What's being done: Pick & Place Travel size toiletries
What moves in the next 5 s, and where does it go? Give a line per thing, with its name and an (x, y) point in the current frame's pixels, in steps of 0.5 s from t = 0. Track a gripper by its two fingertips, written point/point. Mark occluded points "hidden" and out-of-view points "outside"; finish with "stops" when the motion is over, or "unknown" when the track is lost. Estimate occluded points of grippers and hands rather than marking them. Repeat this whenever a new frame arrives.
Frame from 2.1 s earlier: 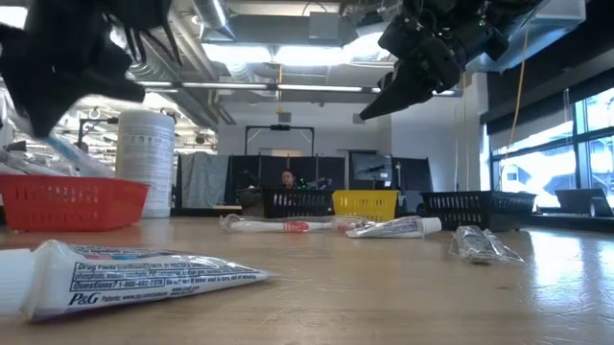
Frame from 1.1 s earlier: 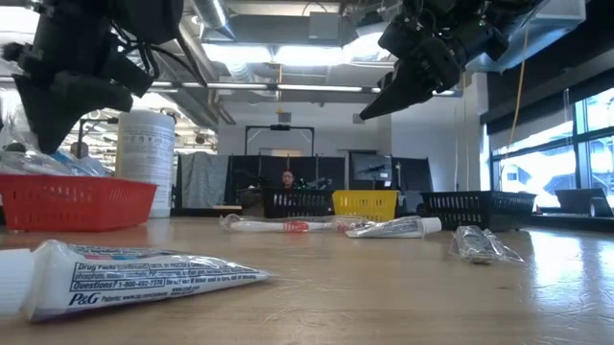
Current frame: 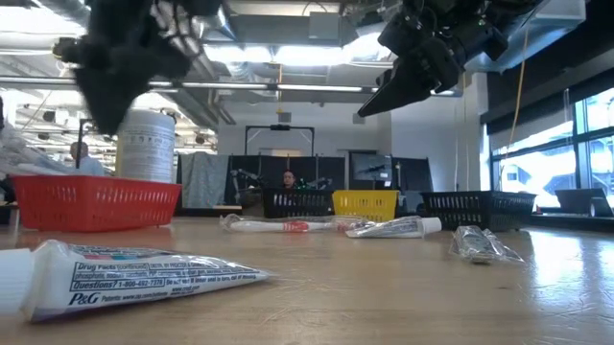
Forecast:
white toothpaste tube: (119, 279) (119, 279) (119, 279) (121, 279) (148, 269) (175, 258) (207, 238) (244, 202) (275, 174) (278, 174) hidden
robot's left gripper: (97, 135)/(105, 139) (267, 83)/(277, 68) (198, 126)/(207, 90) outside (8, 313)/outside (28, 310)/(15, 319) (161, 200)/(159, 204) (243, 146)/(242, 148) (247, 173)/(247, 175) stops
robot's right gripper: (363, 113)/(359, 115) (362, 113)/(359, 115) (362, 113)/(359, 115) (347, 98)/(346, 97) (338, 78)/(338, 77) (337, 79)/(338, 78) (367, 127)/(366, 125) (439, 174)/(439, 173) (445, 176)/(446, 176) (438, 171)/(438, 171) (434, 169)/(434, 169)

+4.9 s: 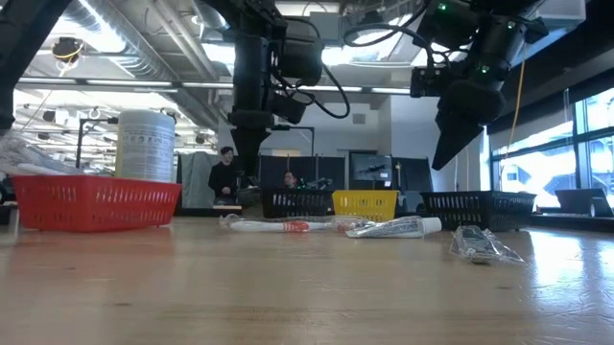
small clear-wrapped toiletry: (361, 224) (361, 224) (361, 224) (363, 224) (365, 224) (367, 217) (368, 181) (369, 145) (362, 158) (357, 178) hidden
white toothpaste tube: (396, 228) (396, 228) (396, 228) (398, 228) (400, 229) (403, 229) (410, 230) (417, 231) stops
robot's left gripper: (248, 173)/(249, 176) (237, 145)/(238, 148) (290, 112)/(289, 110) (290, 130)/(292, 127) (282, 137)/(282, 135) (282, 137)/(282, 135) (278, 135)/(280, 132) (264, 124)/(268, 118) (261, 118)/(268, 111) stops
robot's right gripper: (435, 169)/(435, 169) (409, 156)/(409, 156) (413, 180)/(411, 180) (380, 213)/(378, 211) (377, 237)/(376, 235) (381, 234)/(379, 234) (372, 148)/(372, 147) (370, 147)/(370, 146) (358, 162)/(358, 162) (355, 180)/(356, 178) (353, 182)/(357, 179)

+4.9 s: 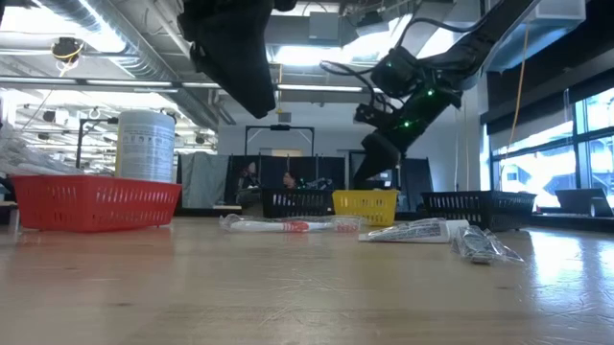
wrapped red and white toothbrush: (293, 224) (293, 224) (293, 224) (293, 224) (293, 224) (293, 224) (293, 224) (293, 224) (293, 224) (297, 224) (302, 205)
robot's left gripper: (263, 117)/(269, 111) (267, 116)/(272, 113) (257, 145)/(255, 147) (259, 133)/(259, 132) (250, 152)/(252, 151) (253, 161)/(256, 157) (254, 197)/(256, 195) (258, 193)/(261, 191) (258, 197)/(262, 196) (260, 235)/(264, 237) (267, 230)/(267, 231)
robot's right gripper: (354, 182)/(358, 180) (358, 170)/(360, 167) (418, 160)/(415, 161) (447, 185)/(436, 185) (441, 202)/(428, 200) (452, 195)/(439, 193) (475, 113)/(466, 114) (468, 110)/(460, 113) (451, 139)/(445, 139) (449, 146)/(441, 145) (448, 145)/(441, 145)

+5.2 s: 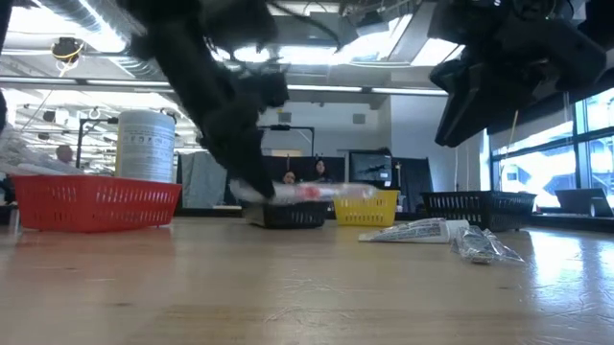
white toothpaste tube: (417, 231) (417, 231) (417, 231) (417, 231) (417, 231) (417, 231) (398, 214) (350, 173) (301, 131) (280, 164) (280, 187)
wrapped red and white toothbrush: (303, 192) (189, 149) (75, 106) (80, 126) (78, 150) (66, 161) stops
robot's left gripper: (273, 199)/(273, 199) (144, 127)/(146, 127) (45, 90)/(46, 90) (64, 110)/(65, 111) (75, 119)/(77, 122) (107, 120)/(111, 122) (148, 117)/(152, 118) (162, 113)/(167, 115) (169, 110)/(174, 113) (175, 107)/(179, 109) (175, 107)/(180, 109)
robot's right gripper: (448, 145)/(440, 144) (414, 136)/(406, 133) (400, 139)/(394, 136) (391, 135)/(386, 132) (404, 134)/(390, 134) (424, 194)/(409, 194) (439, 241)/(426, 237) (402, 233)/(398, 231) (300, 128)/(300, 127) (287, 175)/(288, 172) (287, 186)/(290, 180)

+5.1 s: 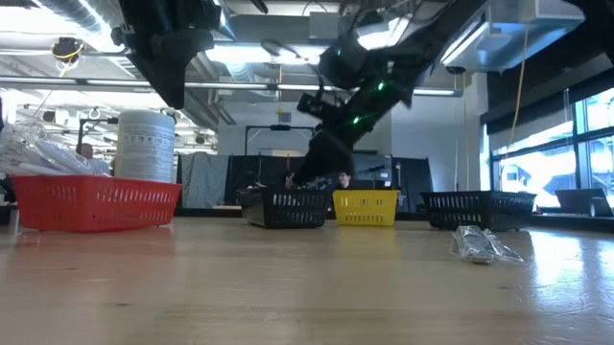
small clear-wrapped toiletry: (483, 246) (483, 246) (483, 246) (473, 244) (444, 228) (407, 194) (370, 160) hidden hidden hidden hidden
robot's left gripper: (175, 107)/(180, 109) (177, 105)/(182, 108) (177, 106)/(182, 108) (179, 106)/(184, 108) (187, 107)/(192, 108) (190, 106)/(195, 108) (187, 109)/(189, 111) (182, 95)/(186, 97) (157, 69)/(161, 69) (145, 99)/(149, 97) (149, 106)/(153, 104)
robot's right gripper: (292, 182)/(295, 175) (360, 174)/(349, 171) (488, 186)/(431, 189) (487, 261)/(443, 255) (451, 244)/(444, 243) (389, 156)/(386, 154) (365, 158)/(365, 157) (365, 179)/(366, 177) (378, 133)/(379, 133) (421, 106)/(420, 110) (444, 91)/(441, 96)

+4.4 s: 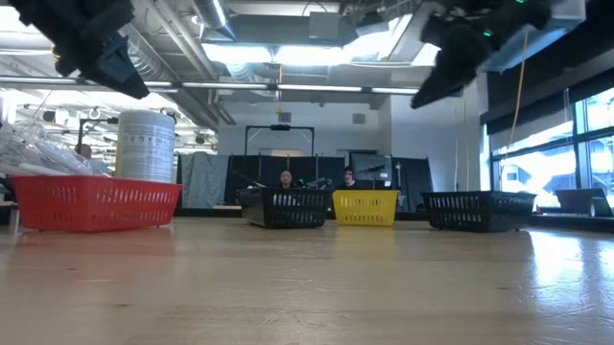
robot's left gripper: (145, 96)/(149, 95) (150, 100)/(154, 98) (149, 121)/(152, 118) (150, 134)/(152, 132) (150, 132)/(152, 131) (153, 130)/(153, 128) (149, 69)/(141, 63) (151, 71)/(143, 65) (152, 78)/(145, 72) stops
robot's right gripper: (411, 103)/(411, 107) (440, 91)/(436, 96) (456, 101)/(451, 106) (460, 119)/(457, 124) (461, 116)/(457, 121) (462, 120)/(458, 123) (461, 120)/(459, 123) (460, 110)/(456, 114) (478, 93)/(471, 98) stops

